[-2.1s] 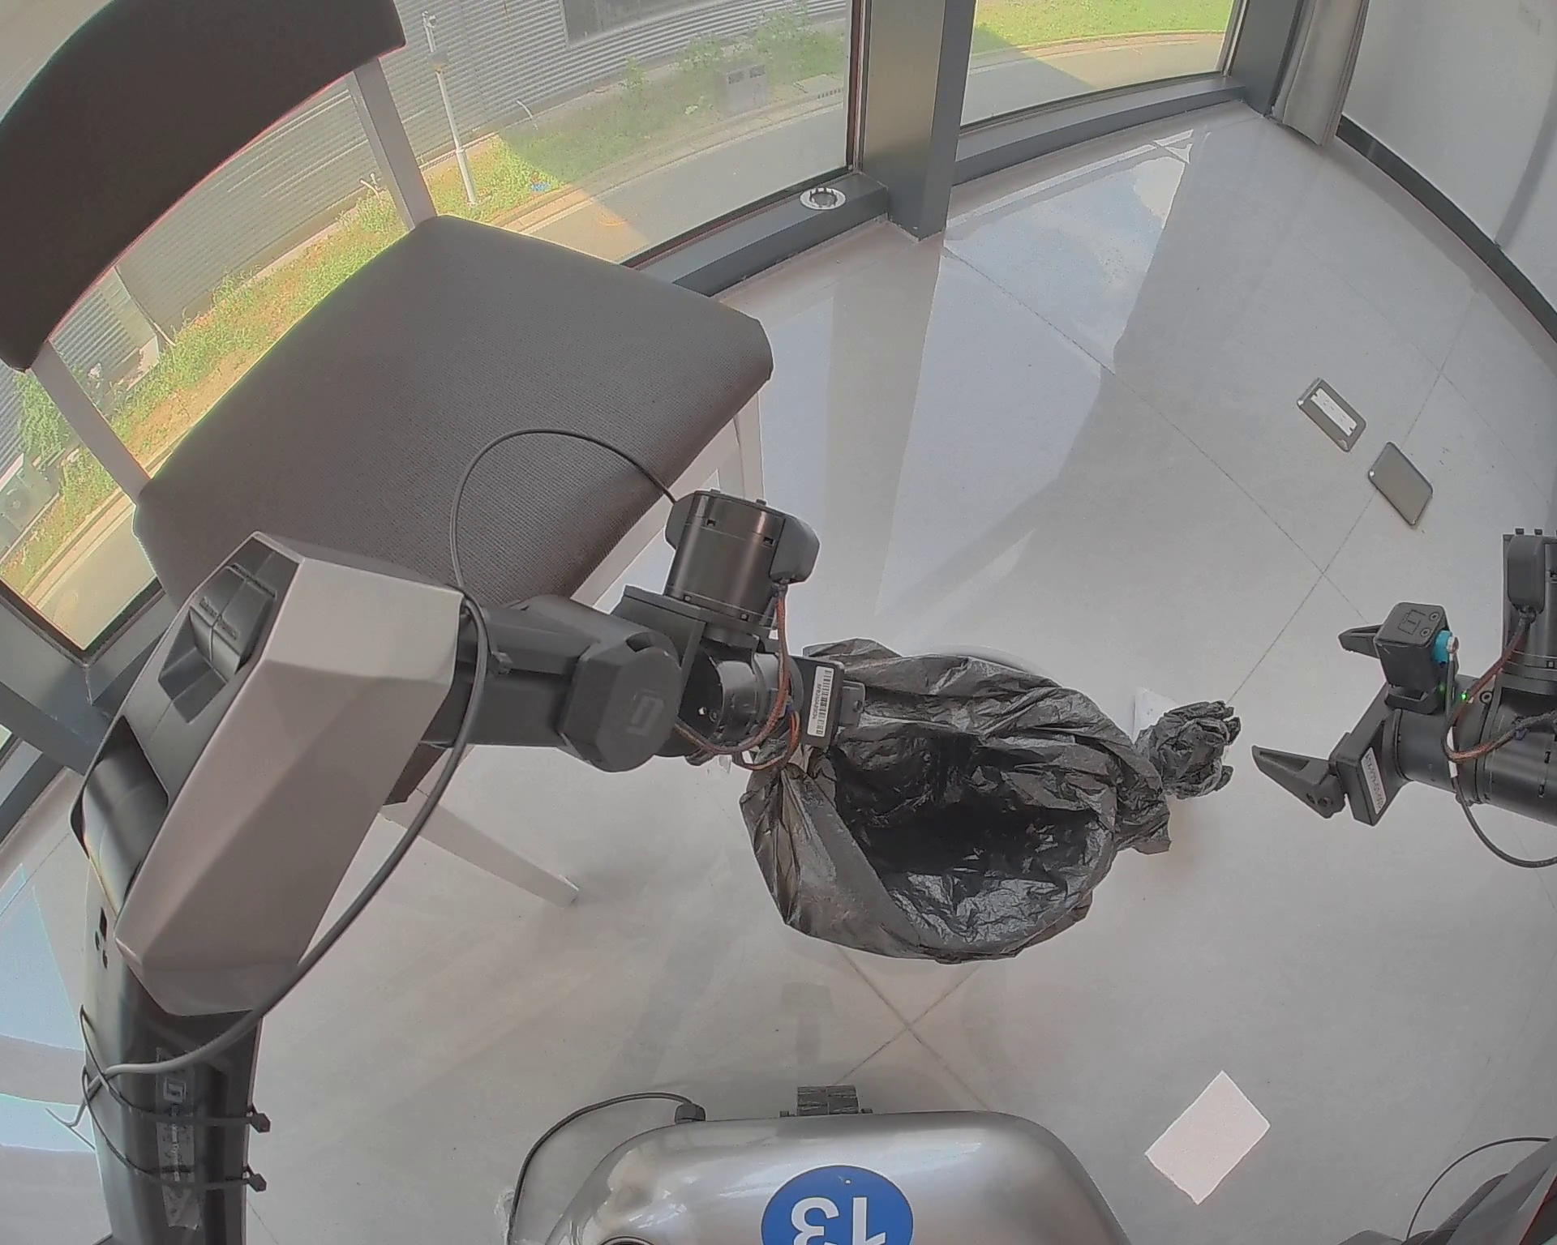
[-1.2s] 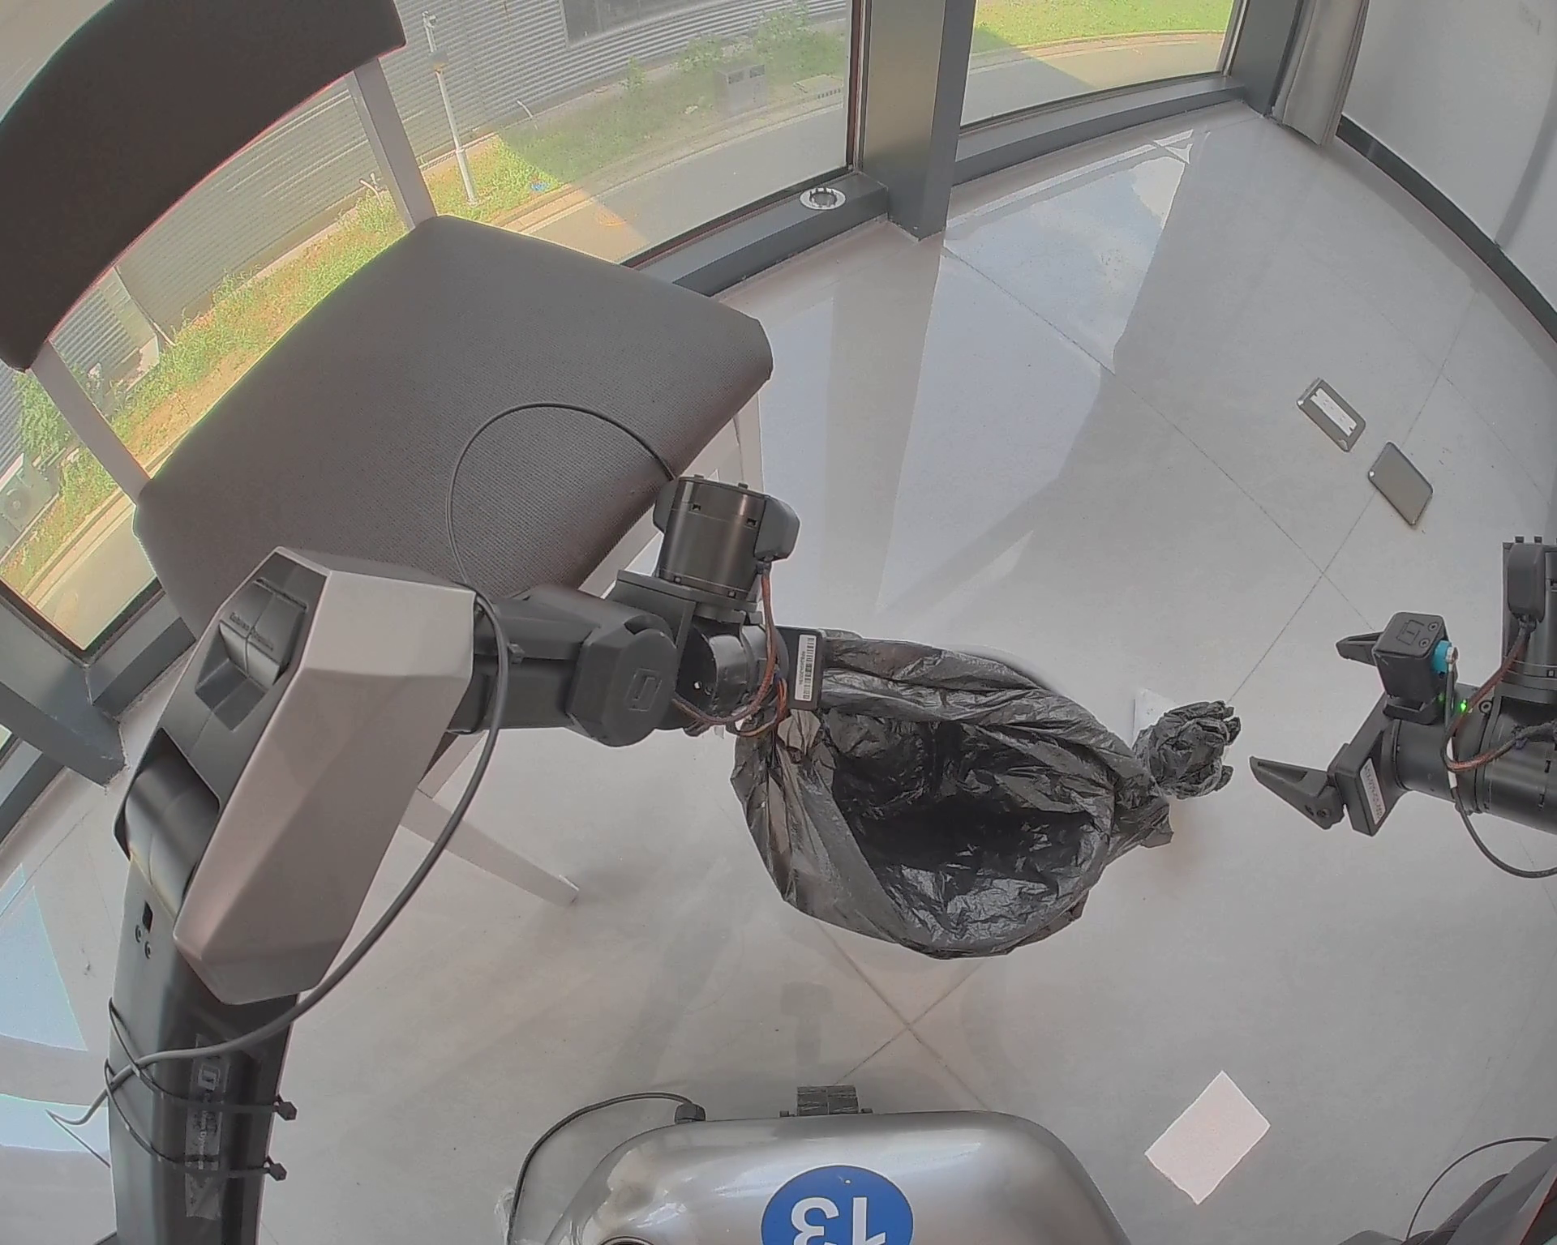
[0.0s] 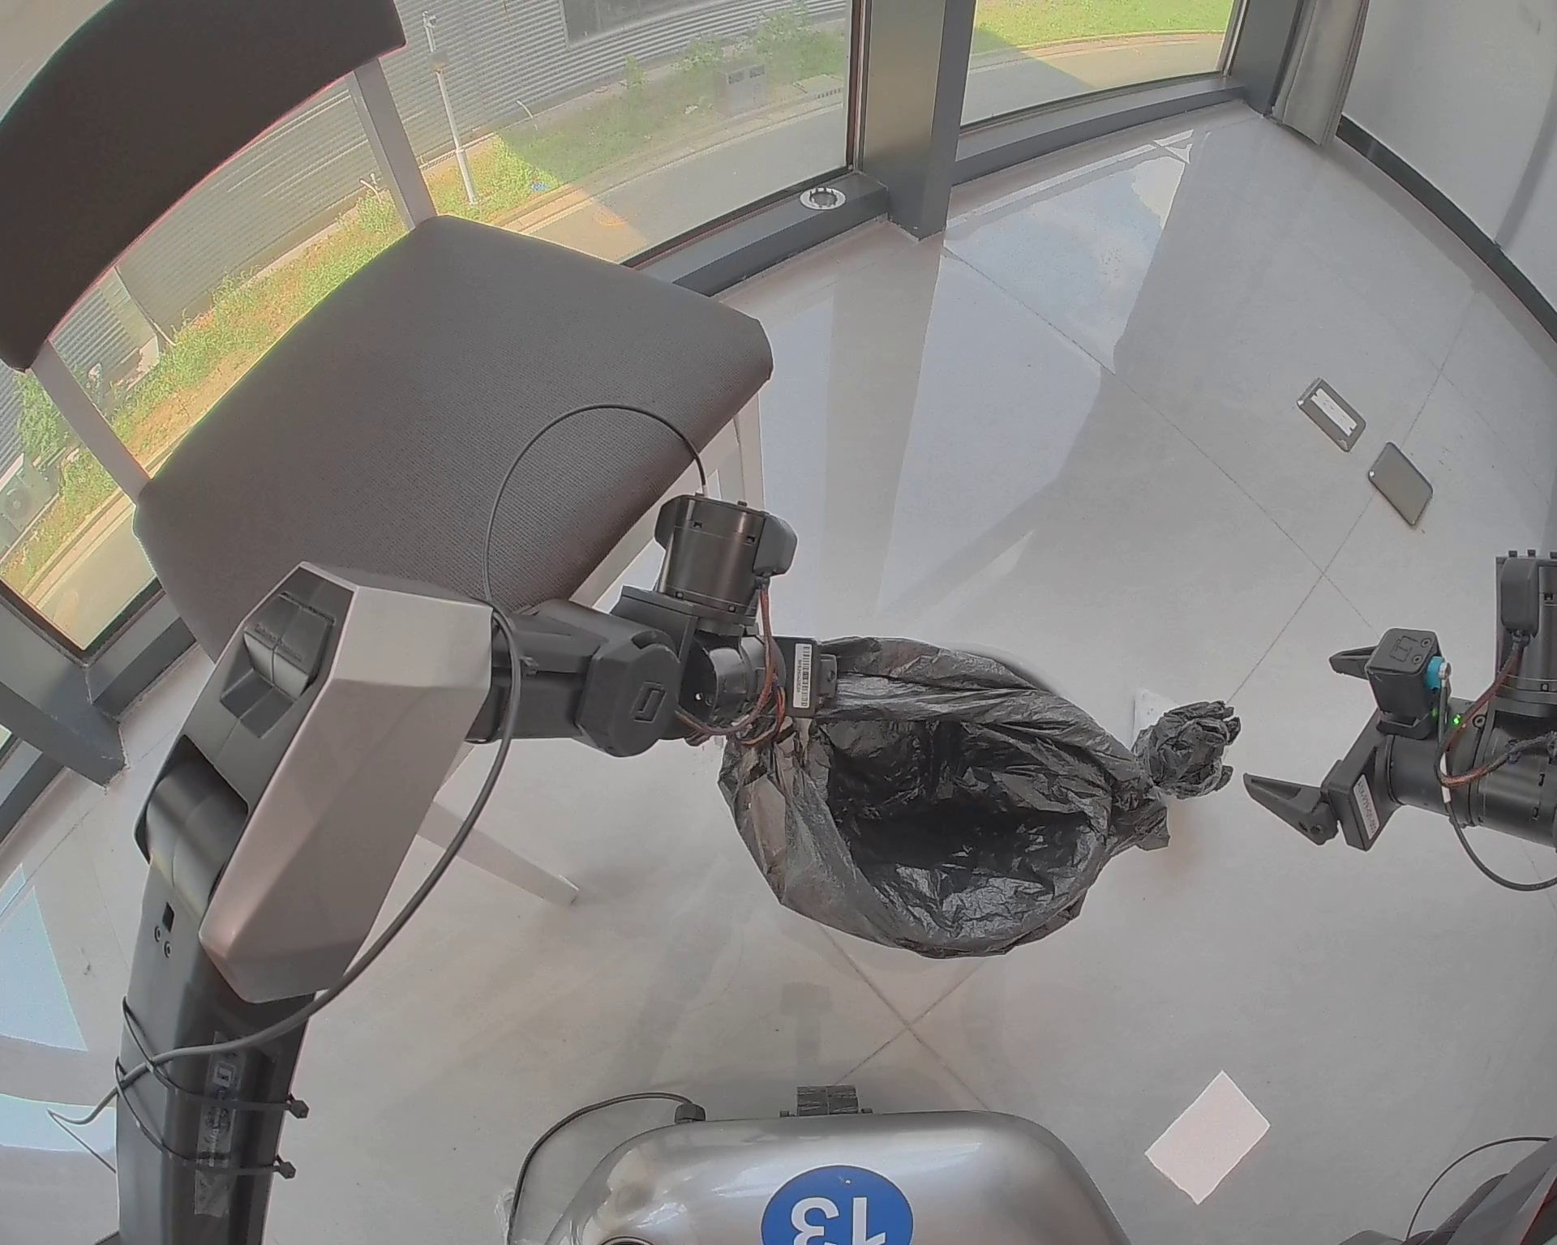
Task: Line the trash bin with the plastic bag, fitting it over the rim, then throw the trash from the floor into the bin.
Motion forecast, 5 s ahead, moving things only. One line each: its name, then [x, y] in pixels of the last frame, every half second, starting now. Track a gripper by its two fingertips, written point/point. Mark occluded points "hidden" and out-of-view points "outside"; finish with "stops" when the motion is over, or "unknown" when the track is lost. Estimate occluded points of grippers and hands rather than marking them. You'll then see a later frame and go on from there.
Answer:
grey chair with white legs: [397, 408] [397, 408] [376, 398] [367, 396] [374, 405] [381, 413] stops
robot's left gripper: [721, 660]/[831, 668] [695, 631]/[825, 642] [625, 567]/[774, 574] [586, 547]/[742, 550] [622, 588]/[773, 595] [681, 632]/[834, 646] [712, 532]/[879, 543] [682, 513]/[848, 517] [677, 519]/[842, 523] [674, 539]/[838, 546] [671, 549]/[835, 557]
robot's right gripper: [1251, 776]/[1334, 667] [1214, 719]/[1294, 614] [1071, 702]/[1139, 600] [1053, 727]/[1118, 628] [1062, 732]/[1126, 636] [1062, 735]/[1126, 640] [1044, 739]/[1106, 647] [1031, 745]/[1092, 655] [1058, 691]/[1060, 687] [1056, 625]/[1060, 621] [1056, 618]/[1059, 614]

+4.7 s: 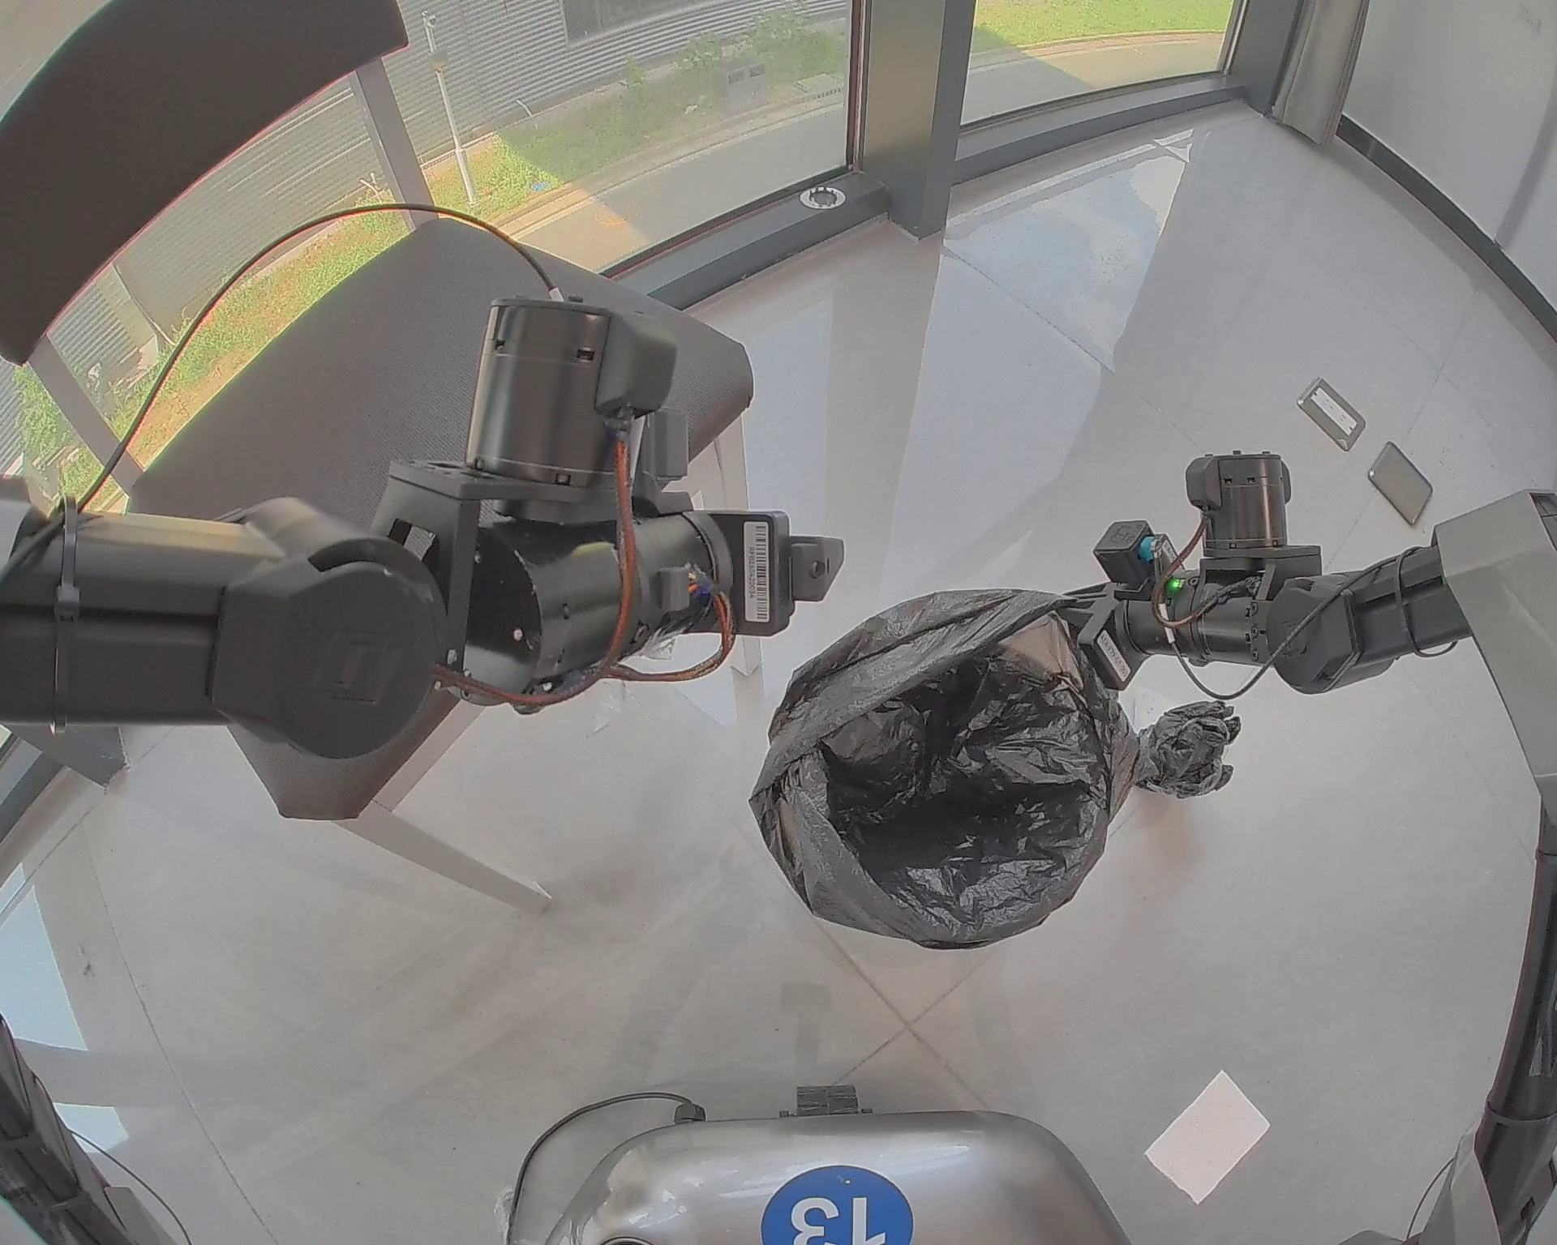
black plastic bin liner: [944, 771] [939, 781] [930, 799] [913, 828] [903, 851] [915, 853] stops
round trash bin: [942, 788] [940, 792] [932, 806] [916, 832] [905, 854] [917, 855] stops
robot's left gripper: [673, 545]/[836, 553] [671, 552]/[834, 560] [671, 555]/[834, 564] [675, 546]/[838, 553] [690, 565]/[852, 574] [725, 601]/[884, 617] [776, 657]/[928, 691] [766, 619]/[890, 702] [844, 644]/[951, 745] [844, 697]/[945, 791] [827, 701]/[926, 790]
robot's right gripper: [1058, 608]/[1061, 605] [1048, 648]/[1051, 644] [1037, 696]/[1040, 692] [1030, 746]/[1033, 742] [1032, 793]/[1045, 774] [1065, 782]/[1127, 697] [1127, 758]/[1192, 677] [1186, 697]/[1257, 607] [1217, 724]/[1292, 618] [1230, 731]/[1306, 622] [1237, 718]/[1313, 610]

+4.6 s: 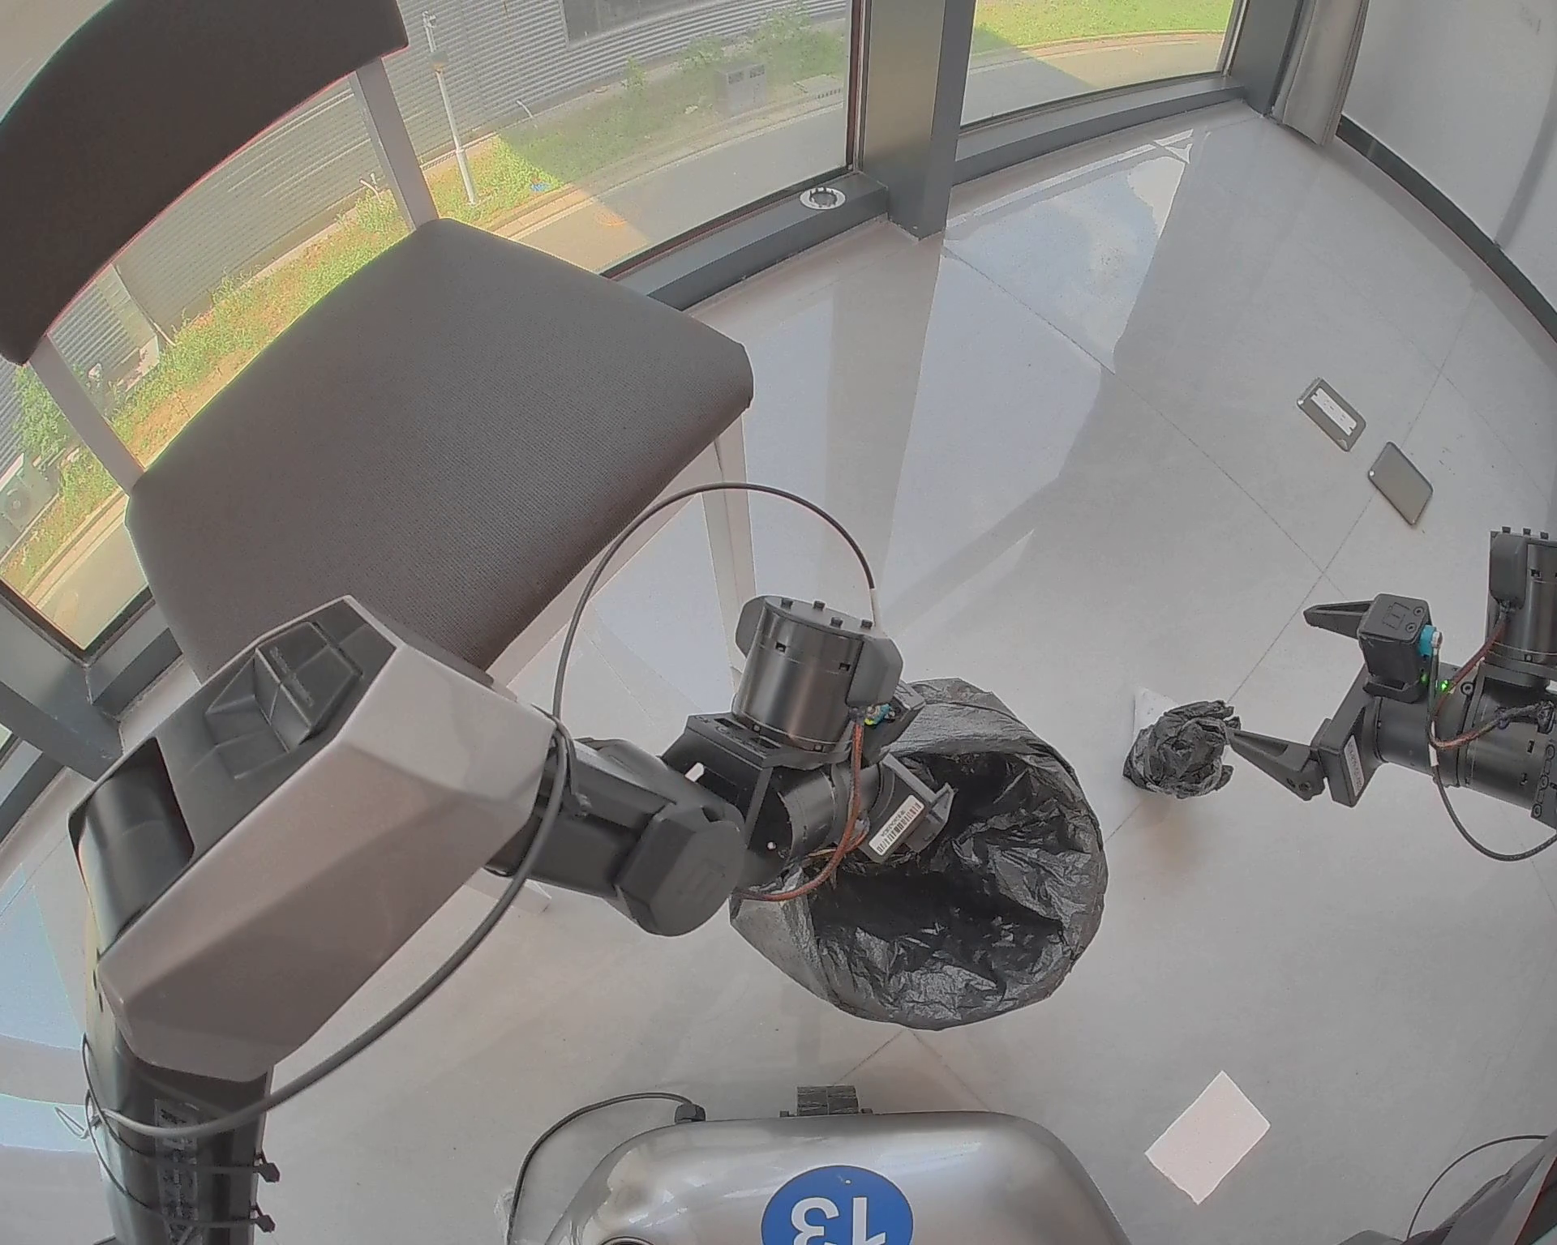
black plastic bin liner: [920, 853] [920, 853] [920, 853] [920, 854] [922, 854] [925, 855] [926, 856] [942, 865] [956, 871] stops
round trash bin: [922, 856] [922, 856] [922, 856] [922, 856] [924, 856] [926, 856] [927, 856] [943, 865] stops
robot's left gripper: [844, 699]/[945, 792] [824, 702]/[924, 790] [867, 740]/[872, 744] [856, 711]/[861, 714] [816, 679]/[821, 682] [817, 716]/[822, 719] [811, 749]/[816, 751] [794, 740]/[813, 749] [752, 685]/[868, 735] [731, 608]/[864, 657] [672, 469]/[830, 512]
robot's right gripper: [1231, 730]/[1307, 621] [1238, 716]/[1315, 608] [1239, 715]/[1316, 607] [1239, 718]/[1316, 609] [1234, 760]/[1311, 641] [1234, 795]/[1311, 669] [1229, 804]/[1305, 674] [1228, 806]/[1304, 675] [1247, 796]/[1324, 673] [1284, 787]/[1361, 687] [1256, 737]/[1326, 665]

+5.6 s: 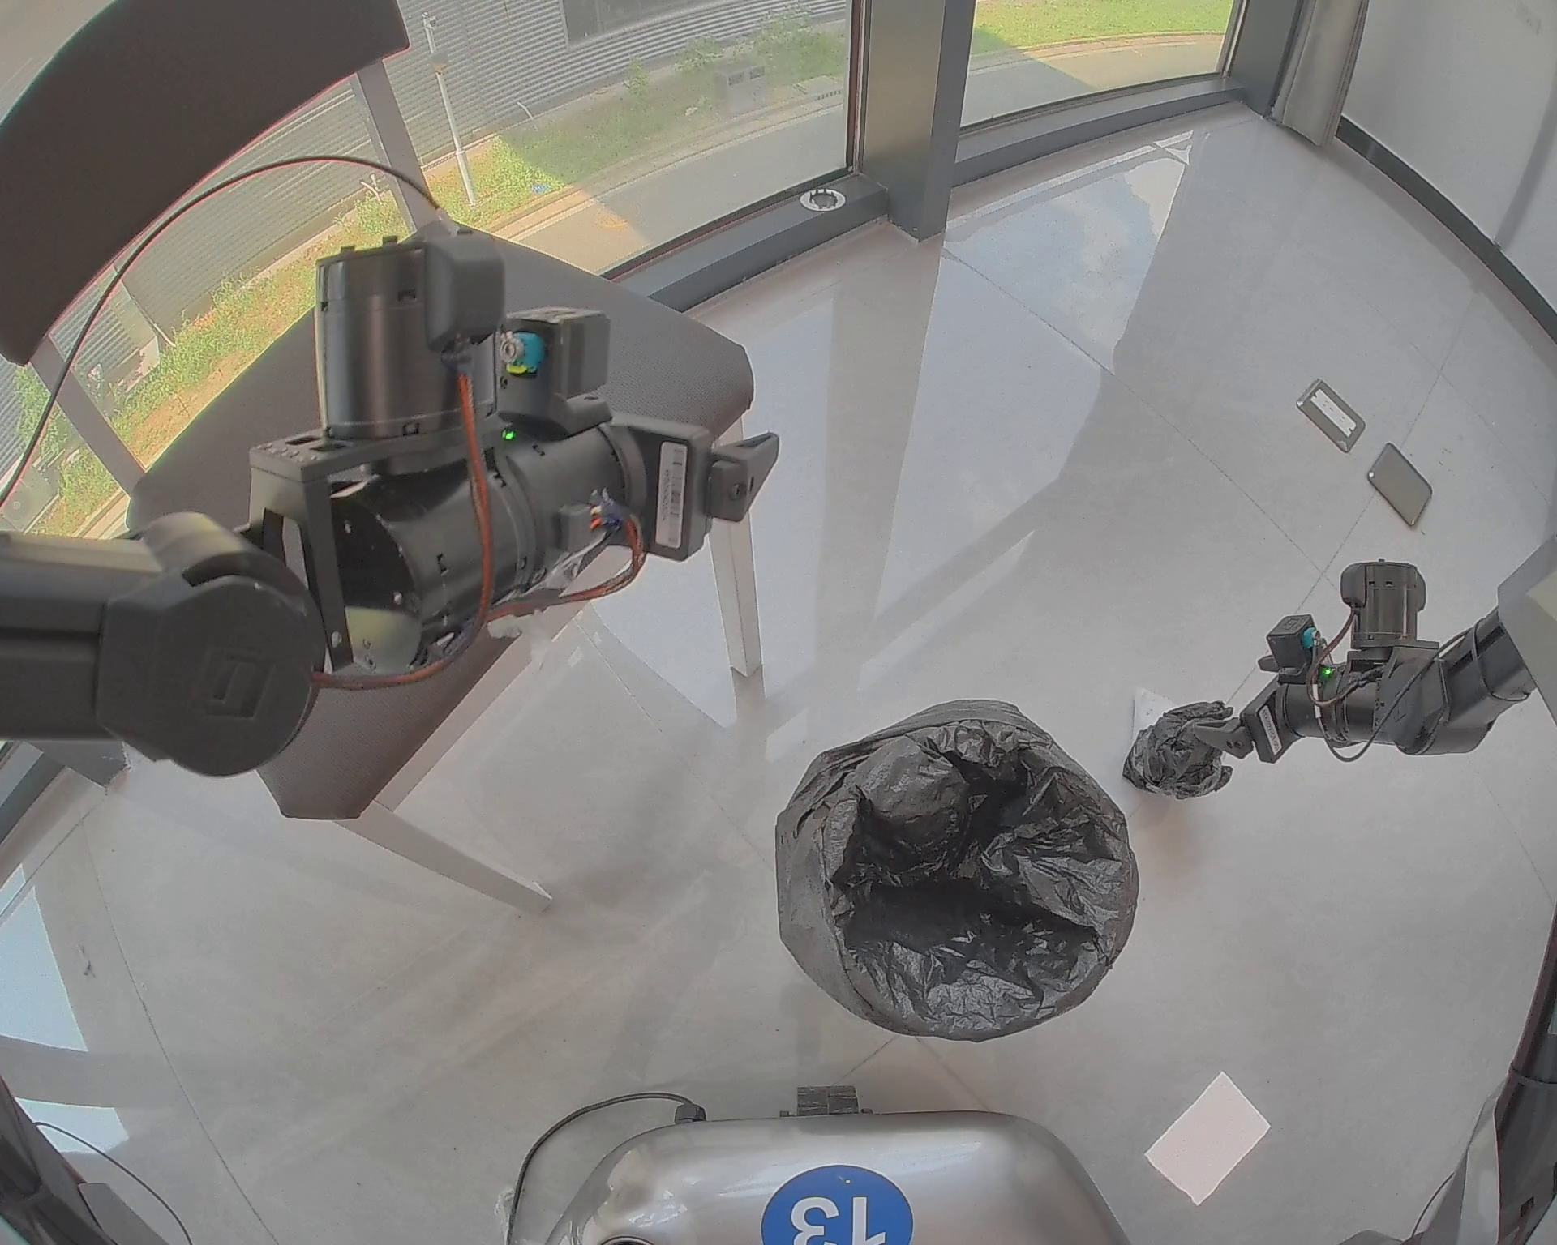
crumpled black and white trash: [1180, 747] [1180, 747] [1177, 749] [1225, 677] [1248, 639] [1177, 734] [1107, 830] [1063, 890] [1010, 900] [973, 873] [977, 897]
grey chair with white legs: [384, 416] [384, 416] [384, 416] [384, 416] [384, 420] [382, 443] [380, 465] stops
robot's left gripper: [601, 414]/[767, 449] [518, 414]/[676, 444] [520, 409]/[676, 436] [572, 422]/[729, 454] [648, 468]/[804, 513] [692, 533]/[844, 588] [703, 552]/[853, 607] [654, 543]/[809, 599] [633, 472]/[800, 524] [589, 427]/[761, 471] [581, 432]/[749, 475]
robot's right gripper: [1202, 726]/[1264, 669] [1182, 755]/[1242, 702] [1189, 753]/[1218, 727] [1232, 715]/[1235, 713] [1328, 570]/[1331, 567] [1272, 686]/[1276, 680] [1179, 821]/[1183, 813] [1130, 875]/[1133, 868] [1054, 886]/[1057, 879] [1007, 851]/[1016, 832] [991, 910]/[1044, 792]

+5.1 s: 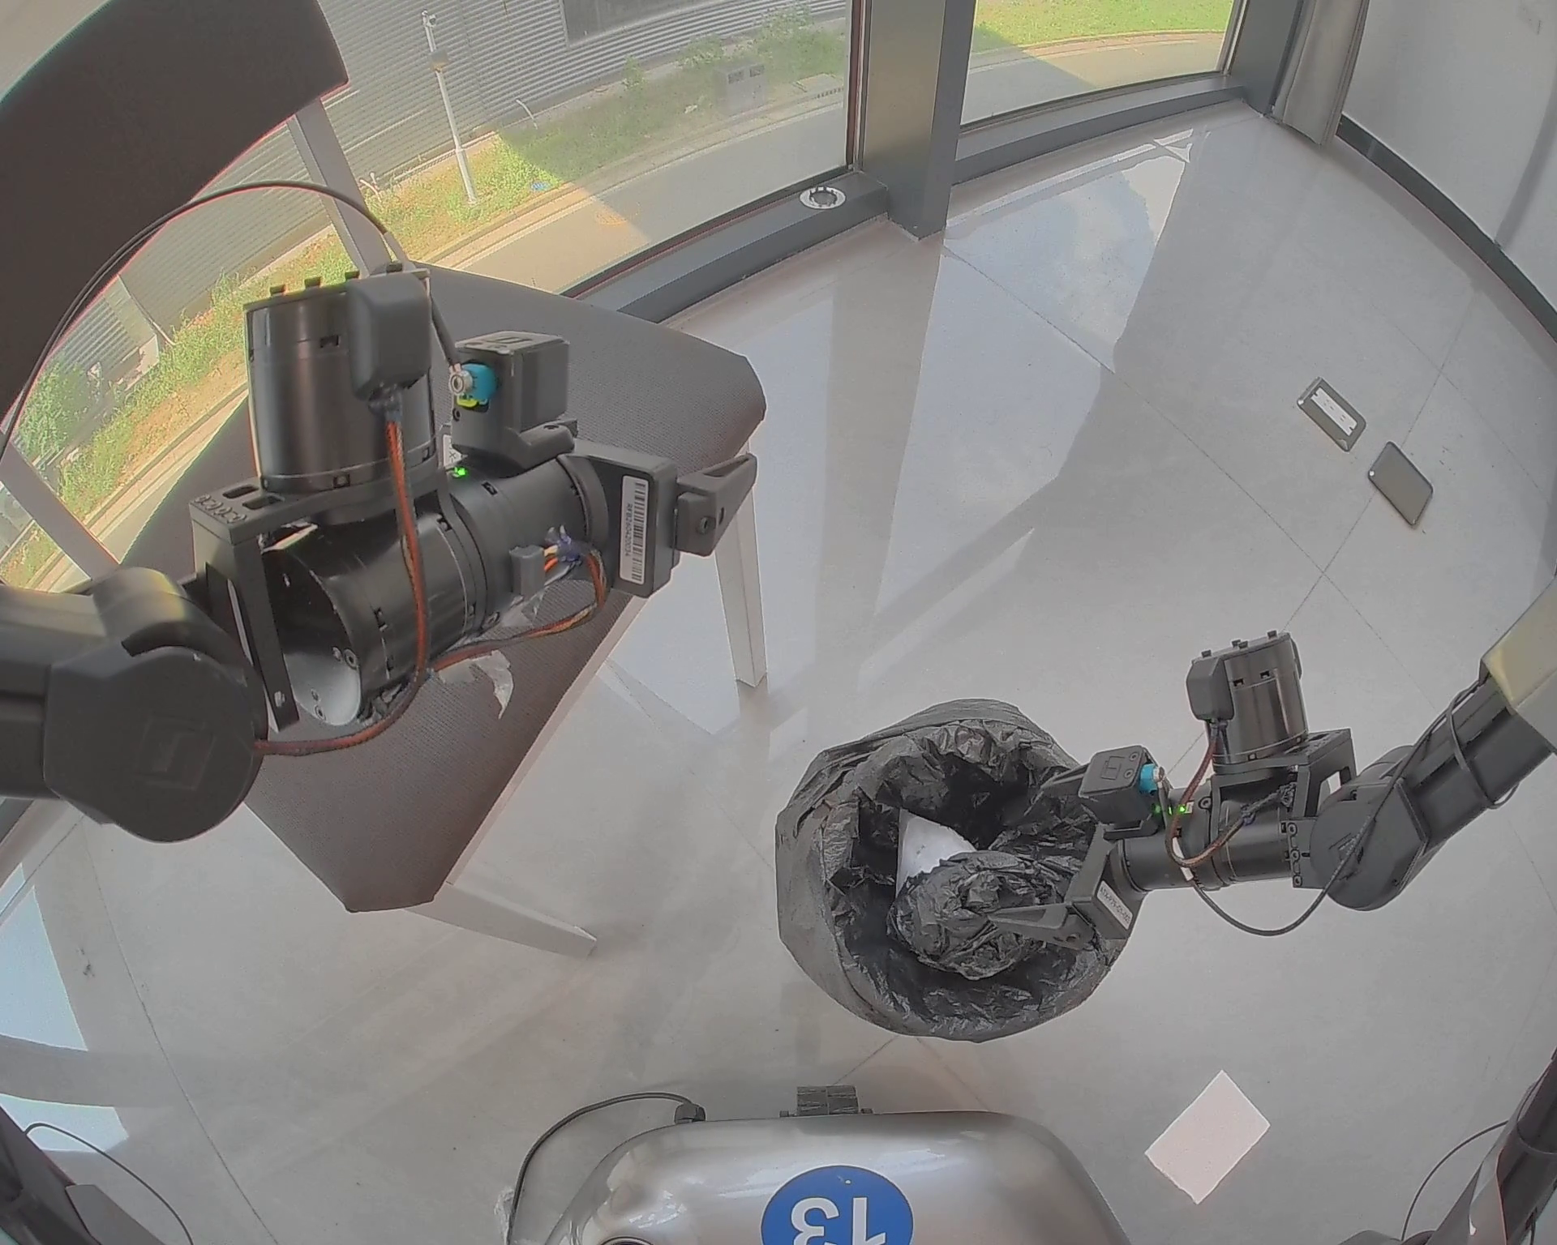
robot's left gripper: [583, 437]/[751, 479] [580, 445]/[746, 488] [573, 446]/[737, 488] [558, 492]/[718, 535] [445, 578]/[597, 606] [203, 587]/[352, 610] outside outside outside [69, 1038]/[181, 1096] [78, 1042]/[192, 1103]
robot's right gripper: [993, 911]/[1047, 794] [975, 891]/[1029, 781] [974, 869]/[1029, 763] [1038, 818]/[1101, 696] [1181, 740]/[1276, 662] [1422, 771]/[1506, 711] outside [1511, 1013]/outside [1488, 1030]/outside [1490, 1026]/outside [1442, 1081]/[1531, 993]

